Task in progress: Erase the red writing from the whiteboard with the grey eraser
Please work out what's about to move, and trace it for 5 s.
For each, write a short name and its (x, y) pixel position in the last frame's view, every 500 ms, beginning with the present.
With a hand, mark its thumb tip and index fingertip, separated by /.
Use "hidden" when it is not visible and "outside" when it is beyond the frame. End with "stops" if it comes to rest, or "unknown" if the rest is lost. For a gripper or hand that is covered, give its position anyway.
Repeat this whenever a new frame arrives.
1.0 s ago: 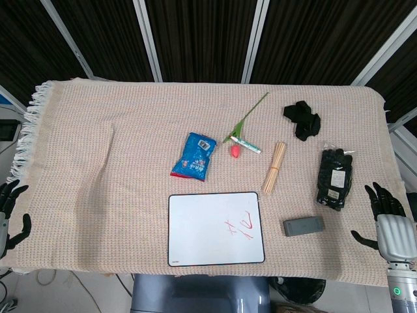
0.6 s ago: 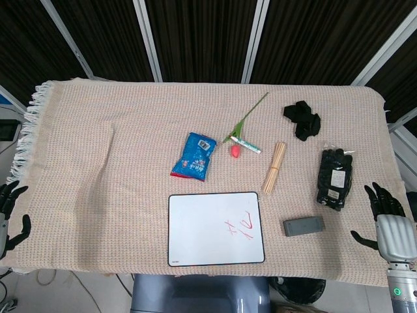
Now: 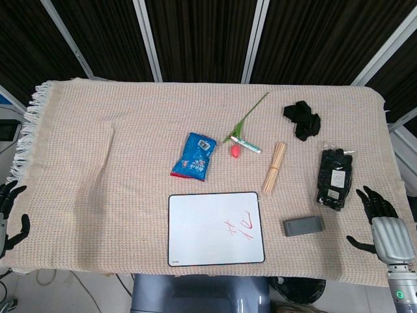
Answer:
grey eraser: (303, 226) (303, 226) (303, 226) (303, 226) (303, 226) (302, 226) (293, 220) (263, 215) (241, 209) (231, 214) (237, 227)
right robot hand: (347, 237)/(356, 190) (328, 246)/(324, 200) (315, 246)/(306, 205) (310, 242)/(302, 209) (307, 238)/(299, 214) (304, 235)/(298, 217) (295, 229)/(289, 211) (265, 223)/(257, 205) (243, 218)/(235, 200) (232, 222)/(225, 205) (239, 235)/(231, 217)

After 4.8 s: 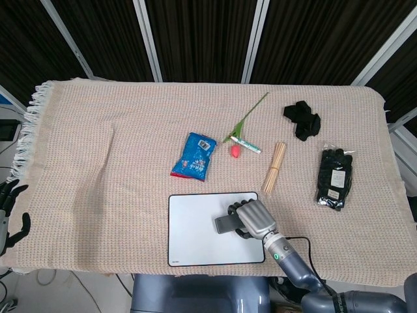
grey eraser: (235, 222) (241, 234) (244, 232) (244, 212) (243, 211) (237, 227) (256, 226) (277, 222) (289, 219) stops
right robot hand: (236, 230)/(229, 212) (243, 242)/(235, 225) (246, 240)/(239, 223) (245, 220)/(239, 202) (244, 219)/(238, 202) (237, 235)/(231, 218) (257, 235)/(251, 217) (277, 231)/(272, 212) (291, 229)/(286, 201) (306, 231)/(304, 186) (328, 228)/(335, 181)

